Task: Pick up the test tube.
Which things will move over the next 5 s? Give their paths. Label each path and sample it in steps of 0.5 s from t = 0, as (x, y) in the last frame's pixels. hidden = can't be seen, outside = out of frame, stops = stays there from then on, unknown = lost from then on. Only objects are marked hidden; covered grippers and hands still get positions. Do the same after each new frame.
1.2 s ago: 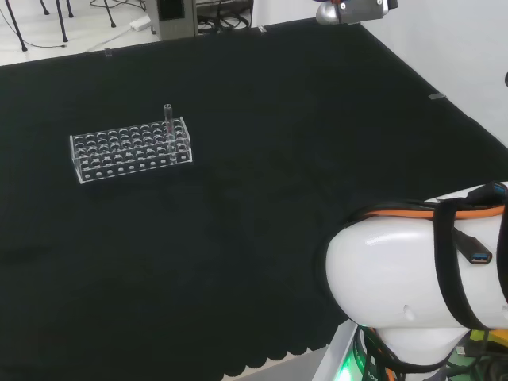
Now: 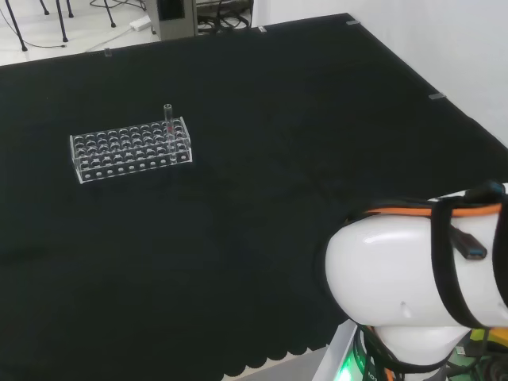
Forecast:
robot's hand: outside outside outside (181, 51) (171, 93) (161, 106) (165, 99) (176, 102) (173, 111) (180, 117) (172, 115)

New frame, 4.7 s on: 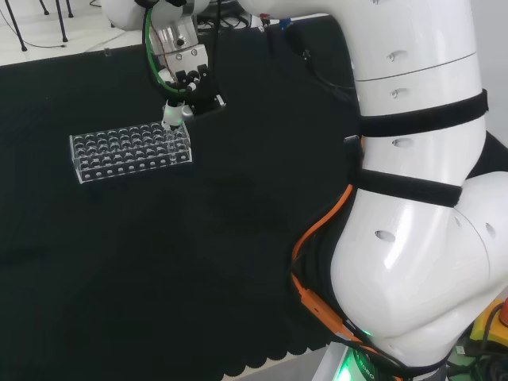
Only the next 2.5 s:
clear test tube: (171, 134) (168, 134) (168, 134) (167, 128) (166, 116) (166, 107)
robot's hand: (180, 117) (168, 115) (171, 116) (170, 103) (169, 93) (169, 75)

